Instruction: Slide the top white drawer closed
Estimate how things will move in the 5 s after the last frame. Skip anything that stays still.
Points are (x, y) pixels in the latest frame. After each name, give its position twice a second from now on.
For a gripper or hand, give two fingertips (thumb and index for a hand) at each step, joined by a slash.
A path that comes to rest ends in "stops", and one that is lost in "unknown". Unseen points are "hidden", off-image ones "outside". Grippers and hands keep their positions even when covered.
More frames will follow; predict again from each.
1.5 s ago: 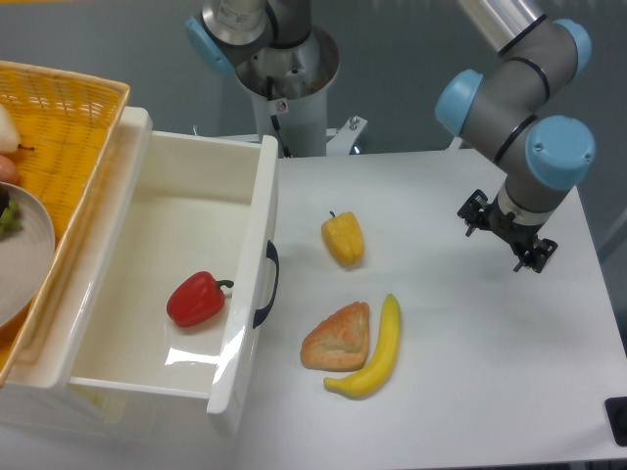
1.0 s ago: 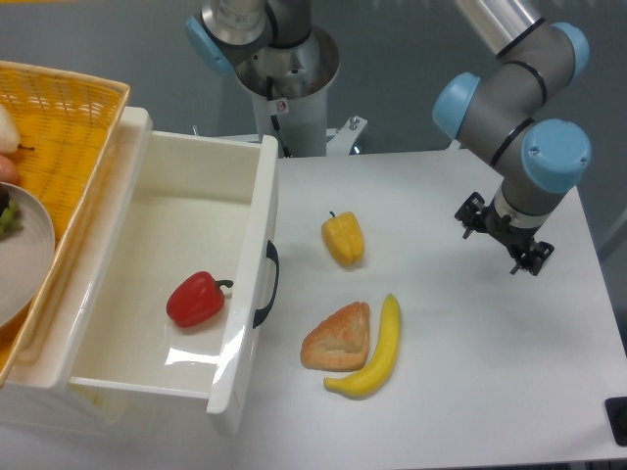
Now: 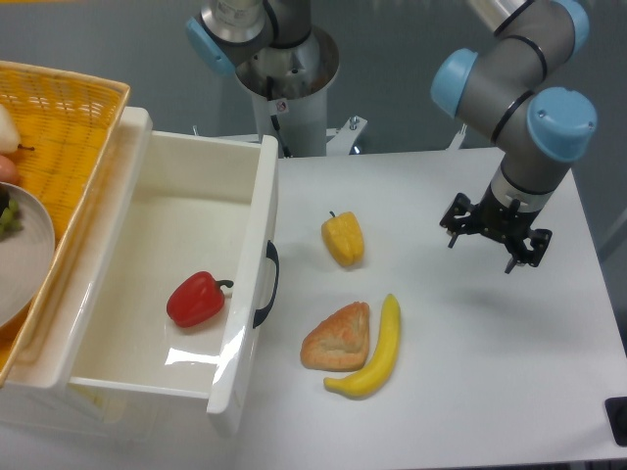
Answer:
white drawer with black handle: (176, 277) (176, 277) (176, 277) (176, 277) (176, 277) (176, 277) (176, 277) (176, 277) (175, 277) (169, 277) (161, 276)
red bell pepper: (197, 300) (197, 300) (197, 300) (197, 300) (197, 300) (197, 300) (197, 300) (197, 300) (194, 299) (185, 298) (171, 296)
gripper: (505, 269)/(453, 246) (467, 272)/(420, 266) (414, 287)/(385, 283) (373, 286)/(360, 284) (337, 290)/(336, 290) (317, 295)/(317, 295) (304, 291)/(304, 291) (290, 288)/(290, 288) (283, 283)/(283, 283) (270, 281)/(270, 281) (256, 278)/(256, 278)

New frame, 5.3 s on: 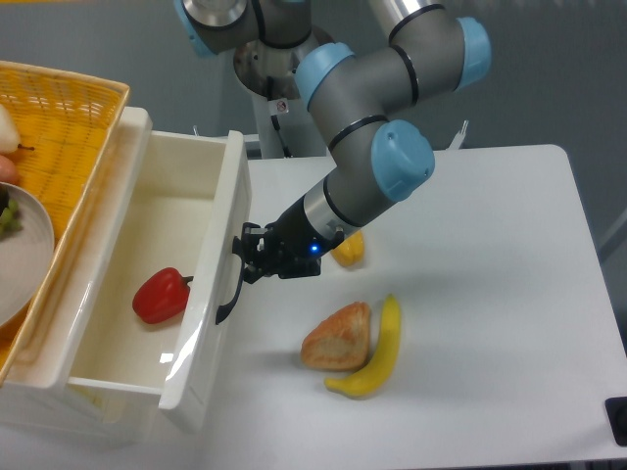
white drawer with black handle: (156, 275) (148, 274) (140, 273) (133, 272) (126, 271) (120, 271) (116, 270) (112, 269) (110, 269) stops
red bell pepper: (163, 296) (149, 294) (134, 291) (122, 290) (110, 288) (102, 287) (97, 287) hidden hidden hidden hidden
gripper: (248, 278)/(247, 277) (235, 277)/(233, 276) (220, 271)/(218, 270) (208, 269)/(206, 268) (195, 268)/(193, 267) (186, 266)/(184, 265) (178, 265)/(176, 264) (171, 266)/(169, 265) (170, 266)/(168, 265) (164, 267)/(162, 265) (170, 271)/(161, 267)

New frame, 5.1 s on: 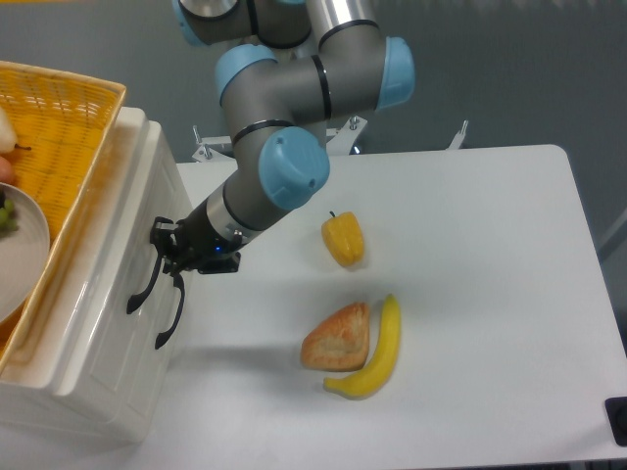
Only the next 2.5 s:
hand on the left: outside outside outside (88, 457)/(55, 430) (116, 444)/(64, 422) (120, 442)/(68, 423)
hand on the right: outside outside outside outside (149, 305)/(170, 276) (147, 299)/(169, 261)
gripper: (173, 271)/(162, 267) (249, 278)/(237, 275) (370, 274)/(357, 273) (437, 260)/(414, 259) (482, 248)/(428, 245) (532, 239)/(476, 225)

